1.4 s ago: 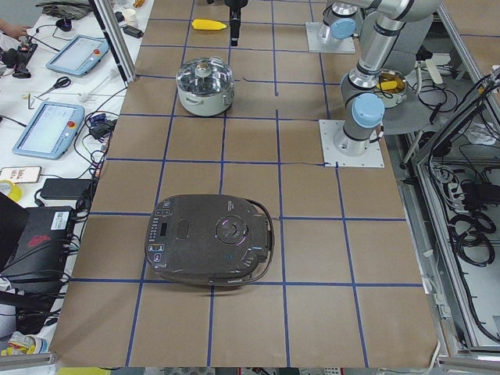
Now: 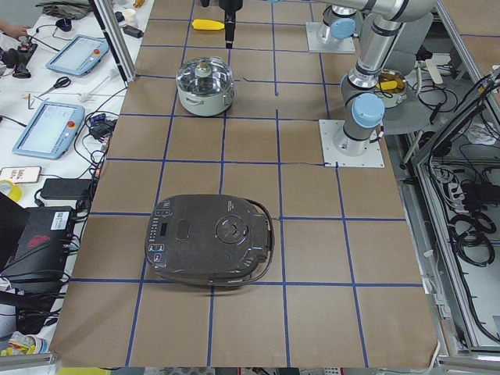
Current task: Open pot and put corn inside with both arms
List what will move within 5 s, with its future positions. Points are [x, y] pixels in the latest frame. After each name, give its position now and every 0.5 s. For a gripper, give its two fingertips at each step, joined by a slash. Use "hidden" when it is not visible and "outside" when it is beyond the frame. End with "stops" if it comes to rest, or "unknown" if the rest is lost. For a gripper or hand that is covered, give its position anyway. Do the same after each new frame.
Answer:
glass pot lid: [205, 76] [205, 76] [205, 76] [205, 76] [205, 76] [205, 76] [205, 76] [205, 76] [204, 73] [203, 70] [204, 91]
robot's left gripper: [229, 50]/[229, 34] [218, 51]/[218, 34] [224, 48]/[224, 32] [223, 50]/[222, 34] [206, 62]/[205, 46] [203, 70]/[202, 55] [203, 76]/[202, 62] [203, 77]/[203, 67] [202, 73]/[202, 65] [202, 69]/[202, 61] [201, 85]/[202, 76]

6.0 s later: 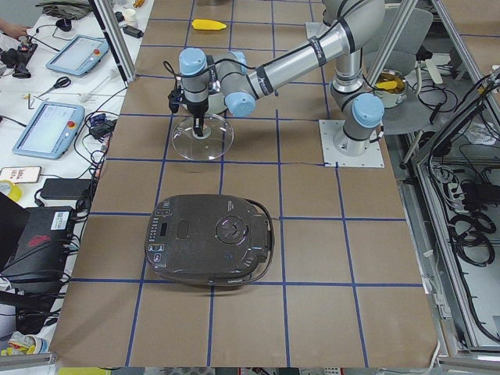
glass pot lid: [202, 137] [204, 145] [207, 153] stops
yellow corn cob: [209, 25] [209, 25] [209, 25] [209, 25] [209, 25] [209, 25] [204, 21] [202, 26] [203, 38] [203, 50] [204, 64]
robot's left gripper: [201, 137]/[202, 128] [201, 151]/[201, 141] [204, 154]/[205, 145] [205, 155]/[205, 142] [203, 135]/[204, 117] [217, 83]/[216, 66] [229, 49]/[230, 33] [226, 48]/[227, 32] [225, 50]/[226, 34] stops
robot's right gripper: outside outside outside [203, 13]/[206, 4] [206, 29]/[209, 20] [209, 32]/[211, 26] [206, 29]/[207, 26] [198, 26]/[199, 23] [201, 39]/[202, 36] [202, 61]/[204, 58] [206, 79]/[207, 75]

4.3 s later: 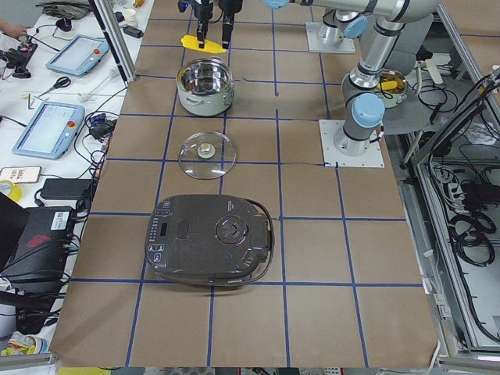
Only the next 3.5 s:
yellow corn cob: [203, 45] [204, 59] [204, 73] [205, 87] stops
robot's right gripper: [203, 52]/[205, 48] [203, 74]/[205, 70] [206, 82]/[207, 78] [206, 82]/[209, 73] [206, 51]/[210, 40] [211, 8]/outside outside outside

